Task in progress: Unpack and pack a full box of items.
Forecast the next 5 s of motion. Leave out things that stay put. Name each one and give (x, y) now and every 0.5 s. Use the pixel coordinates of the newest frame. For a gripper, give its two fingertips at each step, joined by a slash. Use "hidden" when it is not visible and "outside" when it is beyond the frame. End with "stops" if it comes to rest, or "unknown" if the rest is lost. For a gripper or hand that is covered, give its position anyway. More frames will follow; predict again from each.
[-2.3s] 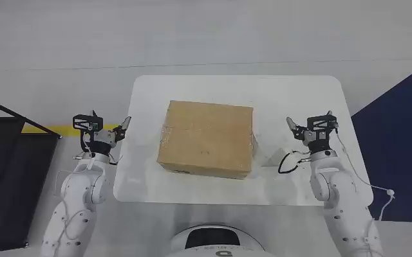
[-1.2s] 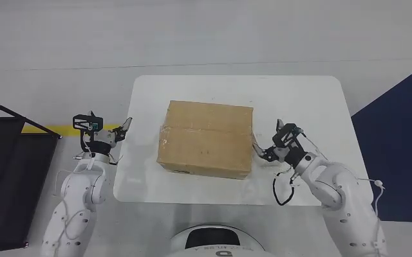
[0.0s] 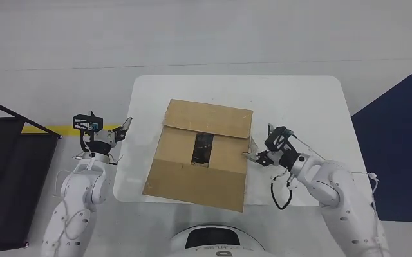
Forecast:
cardboard box: (204, 145) (204, 143) (204, 142) (204, 141) (204, 141) (204, 141) (204, 141) (211, 143) (228, 149) (235, 151) (236, 151)
clear plastic water bottle: (203, 143) (203, 143) (203, 143) (203, 143) (203, 143) hidden hidden hidden hidden (234, 153) (234, 153)
small white bottle: hidden hidden (202, 131) (202, 131) (202, 131) hidden hidden hidden hidden hidden (222, 143)
metal rod: (205, 163) (205, 163) (205, 163) (205, 163) (205, 163) (205, 163) (205, 163) (213, 165) (234, 170) (242, 172) (242, 172)
robot's left gripper: (89, 113)/(132, 119) (89, 113)/(132, 119) (89, 113)/(132, 119) (95, 105)/(140, 116) (179, 115)/(200, 150) (205, 109)/(234, 144) (178, 95)/(207, 125) (201, 112)/(218, 145) (227, 109)/(249, 143) (239, 101)/(264, 136) (145, 81)/(188, 100)
robot's right gripper: (241, 155)/(265, 126) (240, 132)/(273, 113) (247, 99)/(284, 93) (252, 105)/(284, 99) (267, 129)/(296, 122) (283, 133)/(310, 132) (300, 142)/(324, 144) (296, 141)/(320, 144) (317, 149)/(338, 156) (334, 159)/(353, 168) (332, 156)/(352, 164)

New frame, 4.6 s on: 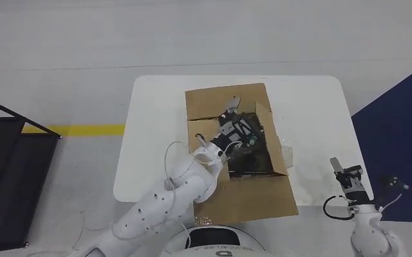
cardboard box: (236, 151) (236, 151) (236, 151) (236, 151) (236, 151) (236, 151) (223, 151) (221, 151) (221, 151) (218, 152) (214, 152)
clear plastic water bottle: (234, 153) (234, 153) (234, 153) (234, 153) (234, 153) (234, 153) (222, 153) (220, 153) (220, 153) (216, 154) (211, 155)
small white bottle: hidden (222, 143) (222, 143) (222, 143) (222, 143) (222, 143) (212, 142) (209, 141) (209, 141) (207, 142) (203, 144)
metal rod: (242, 172) (242, 172) (242, 172) (242, 172) (242, 172) (242, 172) (227, 172) (224, 172) hidden hidden (217, 172)
robot's left gripper: (232, 96)/(262, 130) (126, 89)/(170, 104) (107, 116)/(147, 132) stops
robot's right gripper: (332, 157)/(352, 165) (332, 157)/(352, 164) (300, 153)/(323, 158) (284, 152)/(306, 152) (268, 148)/(297, 144) (262, 153)/(287, 150) (249, 154)/(268, 147) (250, 155)/(264, 143) (192, 167)/(212, 152) (181, 165)/(207, 153) (183, 144)/(196, 144)

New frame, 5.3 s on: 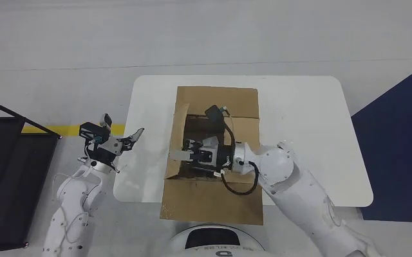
cardboard box: (214, 152) (214, 152) (213, 152) (212, 152) (216, 153) (220, 153) stops
metal rod: (217, 172) (217, 172) (217, 172) (217, 172) (220, 173) (223, 173) stops
robot's left gripper: (104, 114)/(144, 129) (64, 112)/(110, 122) (76, 106)/(123, 123) (167, 117)/(192, 153) (208, 125)/(224, 162) (235, 114)/(255, 153) (256, 114)/(274, 152) (232, 83)/(263, 117) (137, 76)/(185, 99) (101, 83)/(150, 102) (88, 92)/(134, 103)
robot's right gripper: (168, 154)/(180, 148) (120, 157)/(148, 146) (161, 138)/(174, 130) (289, 140)/(275, 137) (287, 146)/(272, 148) (314, 156)/(289, 154) (378, 167)/(337, 162) (401, 162)/(353, 153) (357, 142)/(316, 128) (318, 135)/(287, 126) (234, 146)/(228, 139)

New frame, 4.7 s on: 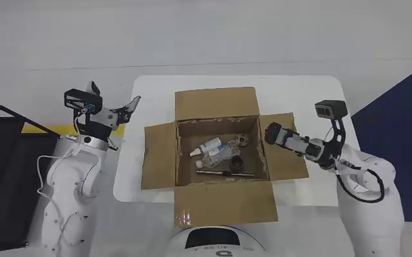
dark metal cylinder: (237, 164) (237, 164) (237, 164) (237, 164) (236, 164) (236, 164) (234, 163) (253, 128) (272, 114) (328, 118) (339, 130)
robot's left gripper: (90, 83)/(140, 98) (88, 93)/(134, 103) stops
robot's right gripper: (287, 142)/(265, 130) (233, 138)/(229, 133) (214, 156)/(235, 149) (221, 165)/(251, 157) (231, 162)/(244, 159) (236, 162)/(243, 161) (238, 161)/(238, 161) (237, 137)/(237, 137) (284, 116)/(284, 116) (331, 117)/(331, 117) (349, 137)/(350, 137)

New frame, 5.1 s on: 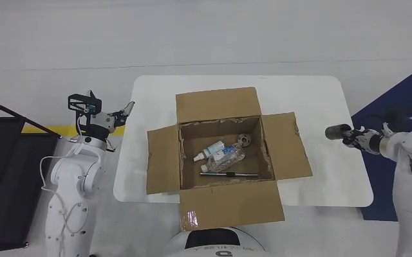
dark metal cylinder: (338, 132) (332, 134) (324, 140) (321, 142) (321, 142) hidden hidden hidden hidden (321, 142) (321, 142)
robot's right gripper: (345, 135)/(346, 136) (337, 136)/(338, 136) (330, 142)/(331, 144) (325, 135)/(335, 149) (313, 122)/(331, 142) (277, 111)/(297, 123) (257, 134)/(278, 128) (226, 153)/(250, 135) (219, 167)/(243, 140) (219, 172)/(235, 138) (220, 174)/(228, 145)

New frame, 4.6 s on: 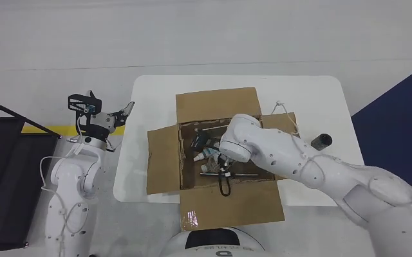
clear plastic water bottle: (224, 159) (223, 156) (222, 153) (222, 154) (222, 155) (222, 155) (222, 155) (222, 153) (226, 146) (232, 137) (275, 125)
small white bottle: (210, 151) (207, 148) (204, 145) (202, 144) (202, 143) (202, 143) hidden (202, 143) stops
robot's right gripper: (218, 173)/(233, 138) (220, 171)/(228, 147) (217, 166)/(224, 147) (221, 152)/(221, 151) (218, 173)/(226, 146) (215, 170)/(223, 143) (215, 171)/(225, 140) (216, 165)/(224, 143) (214, 159)/(223, 141) (219, 148)/(235, 131) (261, 122)/(282, 111)

